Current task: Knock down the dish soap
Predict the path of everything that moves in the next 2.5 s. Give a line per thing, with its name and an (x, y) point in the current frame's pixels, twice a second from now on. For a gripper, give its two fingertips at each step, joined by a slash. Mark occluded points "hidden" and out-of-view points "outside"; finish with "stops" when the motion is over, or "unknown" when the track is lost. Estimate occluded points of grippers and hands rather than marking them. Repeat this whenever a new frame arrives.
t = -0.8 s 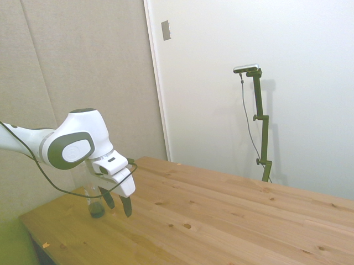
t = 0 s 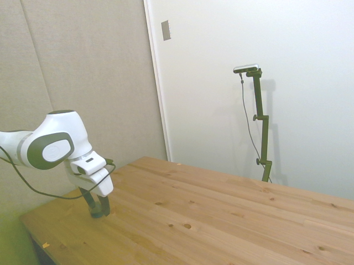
clear dish soap bottle: (92, 190) (92, 190) (92, 190) (95, 188) (117, 190) (136, 192)
gripper: (105, 212)/(91, 205) (86, 207)/(79, 203) (76, 200)/(75, 199) (85, 189)/(85, 189) (120, 176)/(120, 176) (145, 172)/(145, 172)

